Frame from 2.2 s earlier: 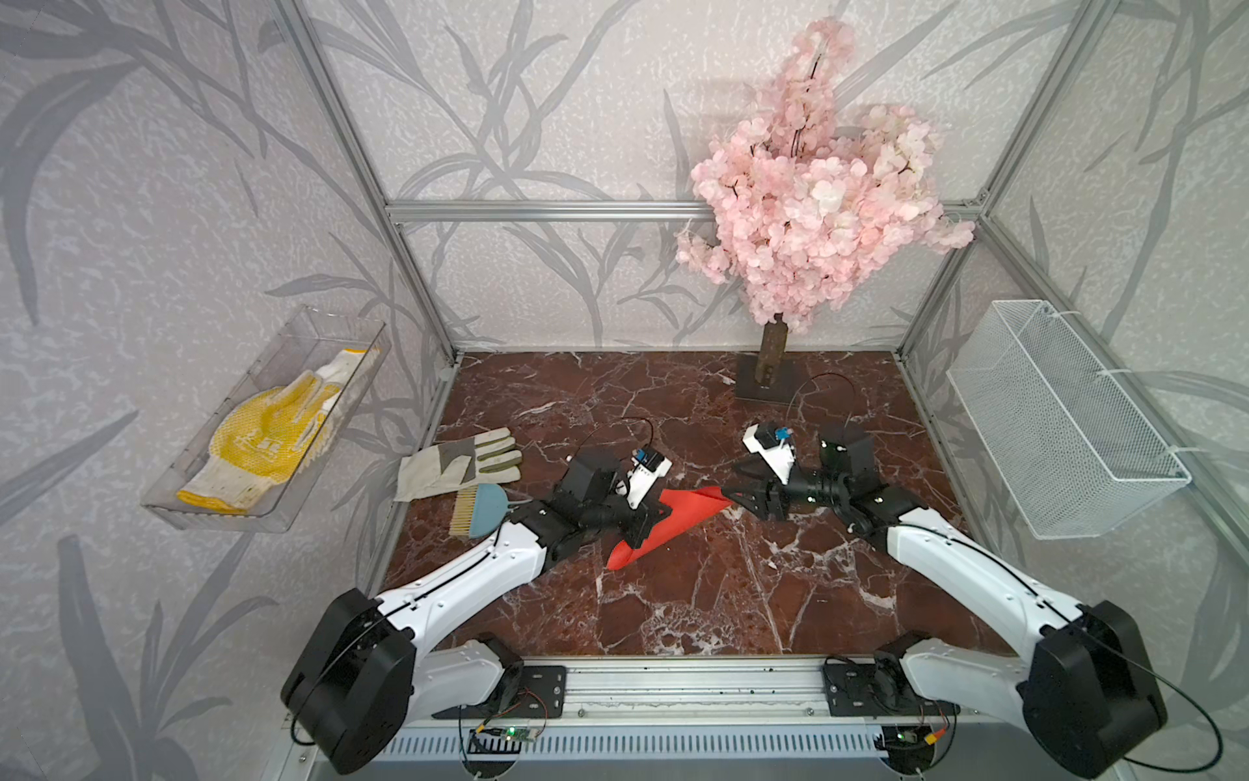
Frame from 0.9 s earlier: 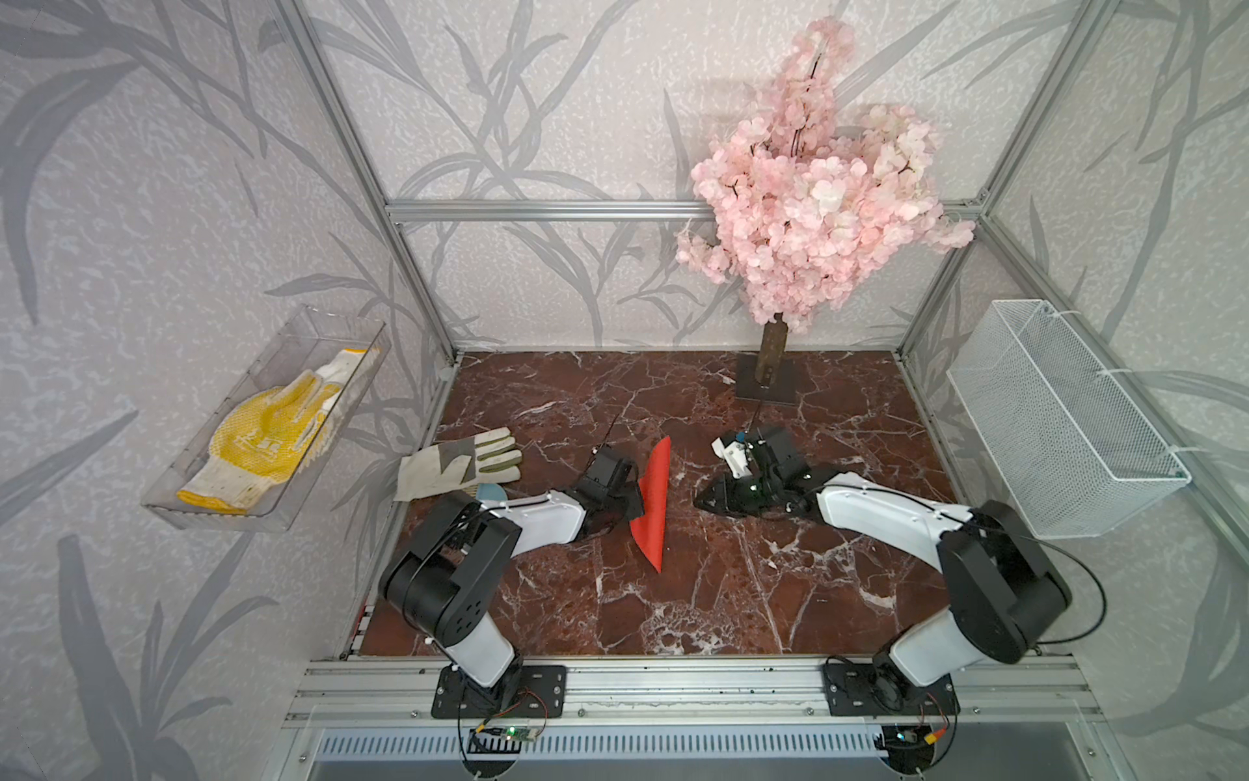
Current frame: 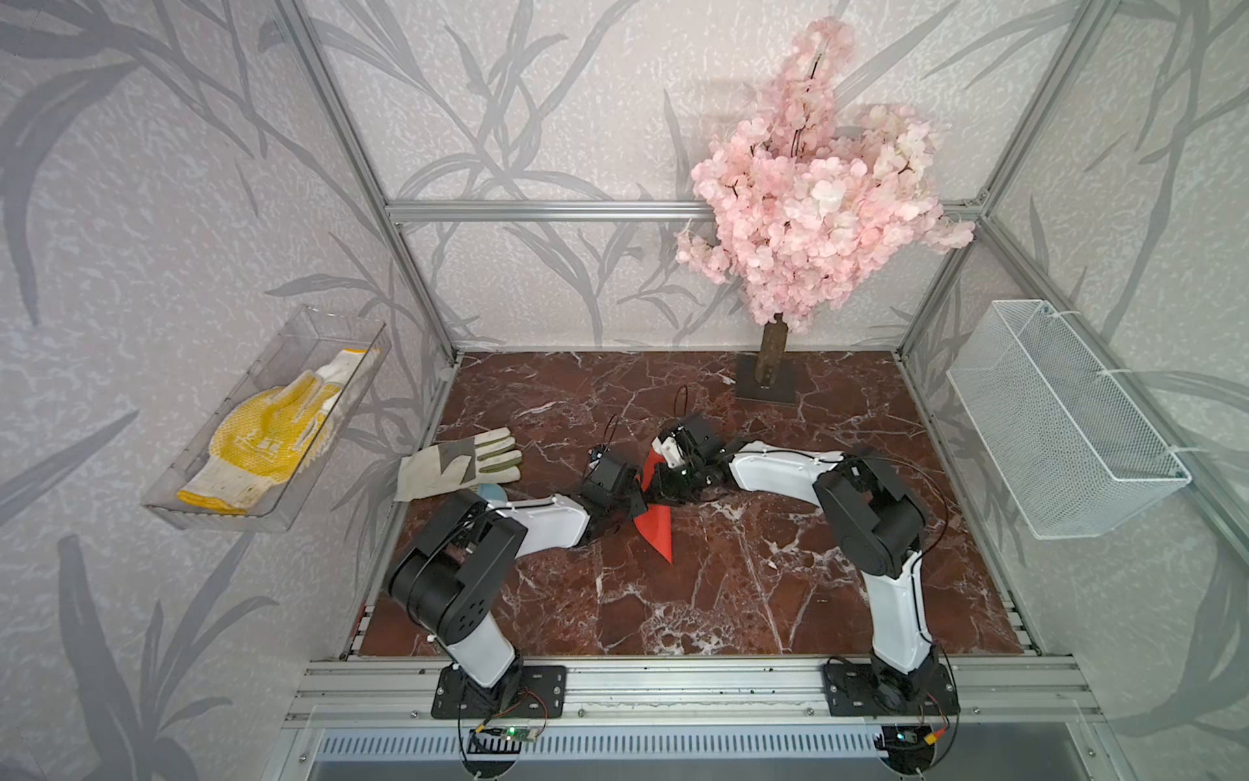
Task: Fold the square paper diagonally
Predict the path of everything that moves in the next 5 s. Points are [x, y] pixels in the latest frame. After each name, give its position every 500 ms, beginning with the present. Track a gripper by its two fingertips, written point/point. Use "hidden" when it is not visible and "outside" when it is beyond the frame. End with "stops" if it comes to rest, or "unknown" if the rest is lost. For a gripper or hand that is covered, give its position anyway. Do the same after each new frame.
robot's right gripper: [643, 500]/[646, 500] [657, 503]/[661, 504] [691, 504]/[694, 504] [656, 508]/[659, 509] [662, 494]/[664, 495] [664, 474]/[666, 475] [663, 462]/[665, 463] [662, 454]/[664, 456] [671, 462]/[672, 463] [664, 465]/[664, 466] [665, 452]/[666, 452]

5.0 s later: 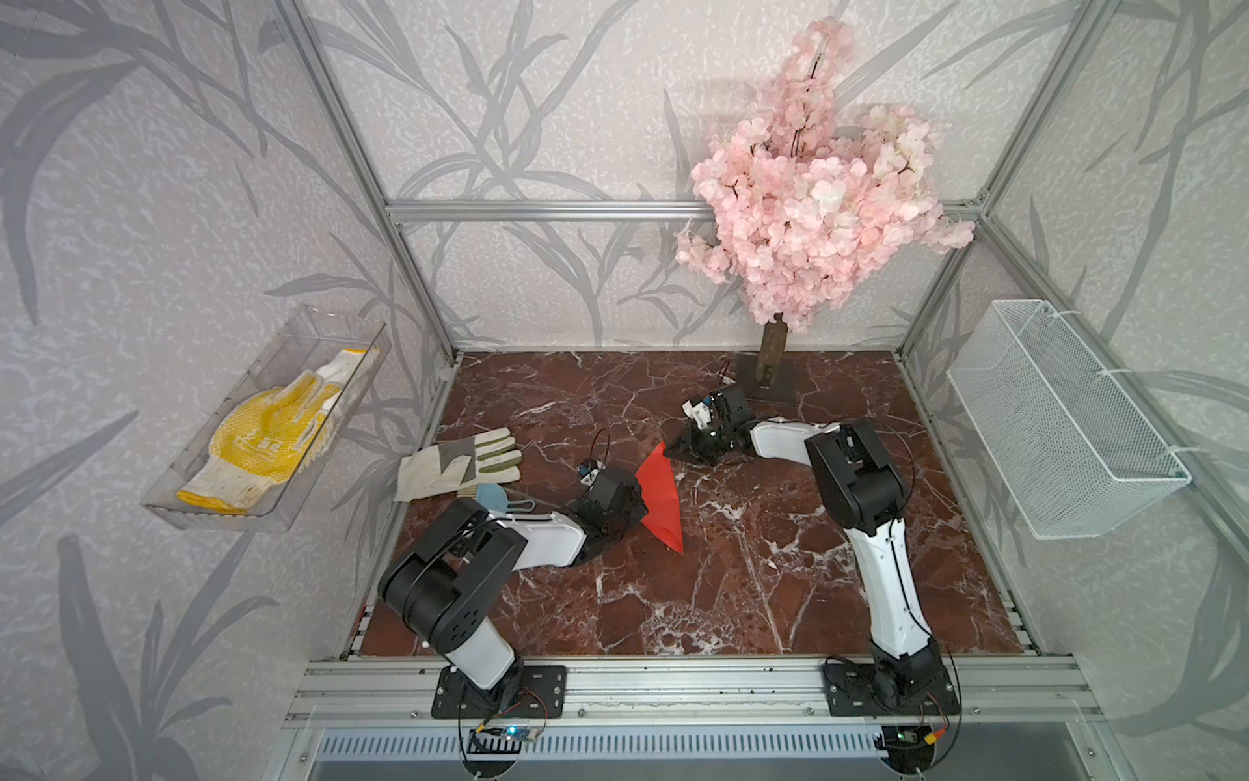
red paper: [660, 496] [660, 496] [661, 497] [667, 503] [674, 506] [674, 508] [671, 507] [671, 506] [681, 504] stops
robot's right gripper: [665, 453]/[666, 453] [664, 442]/[664, 443] [665, 432]/[666, 432] [683, 431]/[703, 430] [678, 493]/[699, 483] [681, 501]/[700, 489] [682, 502]/[700, 489] [681, 500]/[701, 488] [684, 491]/[697, 493] [685, 505]/[692, 509] [694, 531]/[695, 531]

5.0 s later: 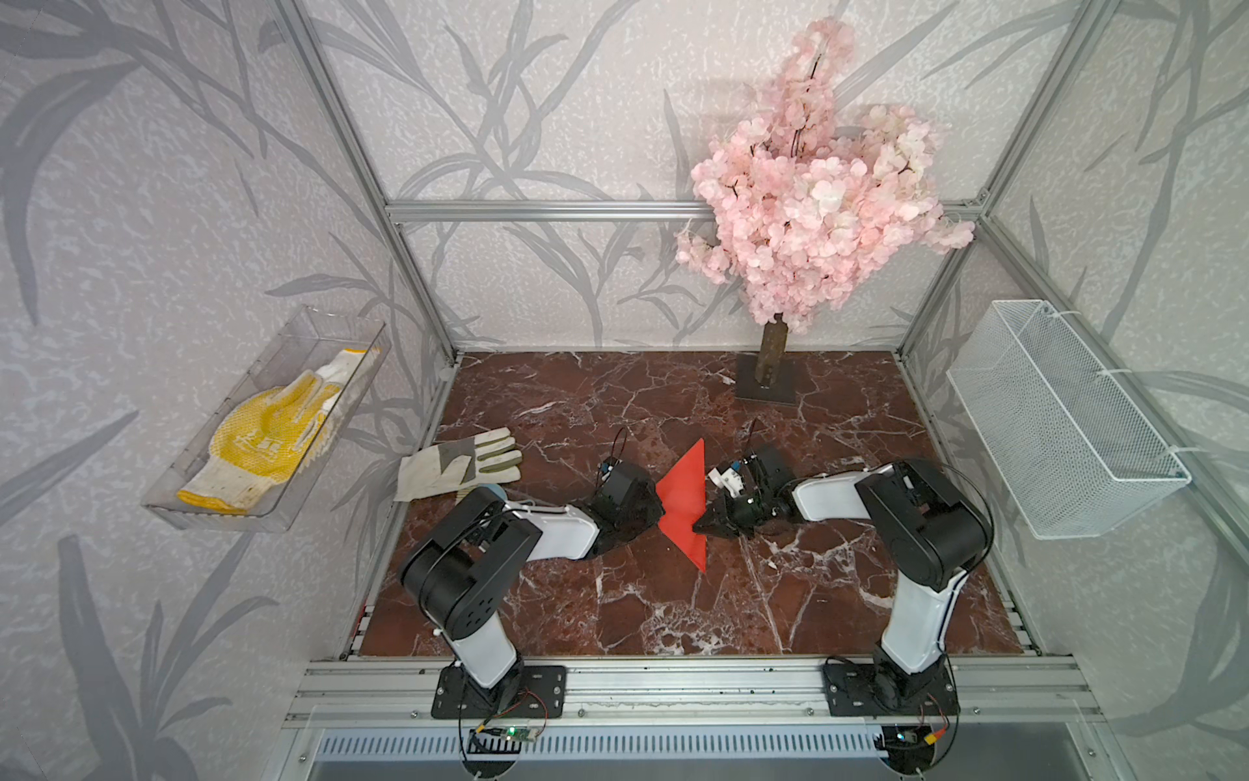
robot's right gripper: [694, 531]/[695, 531] [699, 545]/[700, 545] [701, 558]/[701, 558] [701, 566]/[702, 567] [711, 559]/[711, 560] [700, 505]/[700, 506] [703, 528]/[704, 529] [706, 548]/[707, 549] [718, 542]/[719, 543] [711, 536]/[711, 536] [713, 550]/[713, 550]

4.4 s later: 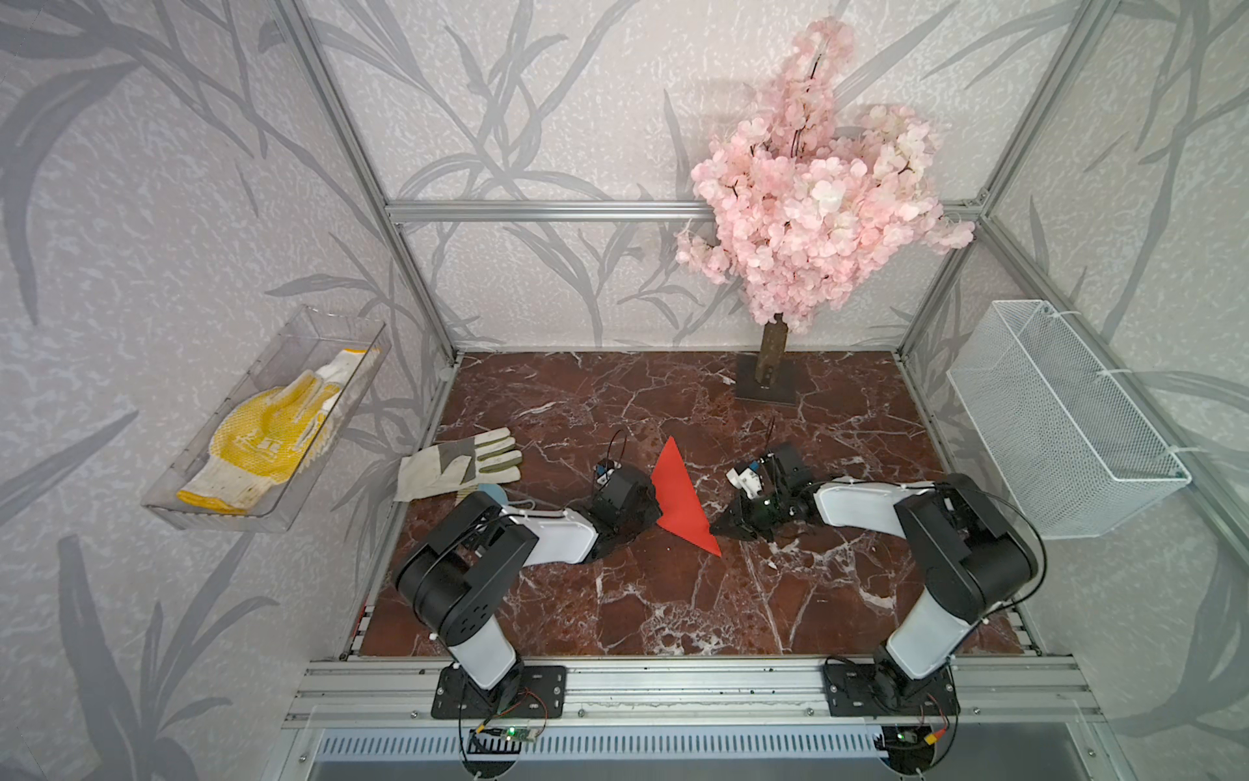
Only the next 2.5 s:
robot's left gripper: [650, 506]/[650, 506] [650, 506]/[650, 506] [649, 506]/[650, 505] [609, 495]/[641, 485] [478, 473]/[528, 446] [457, 489]/[508, 469]
robot's right gripper: [711, 531]/[712, 532] [711, 547]/[712, 548] [721, 561]/[722, 562] [771, 463]/[793, 467] [823, 464]/[871, 473] [822, 464]/[870, 467]

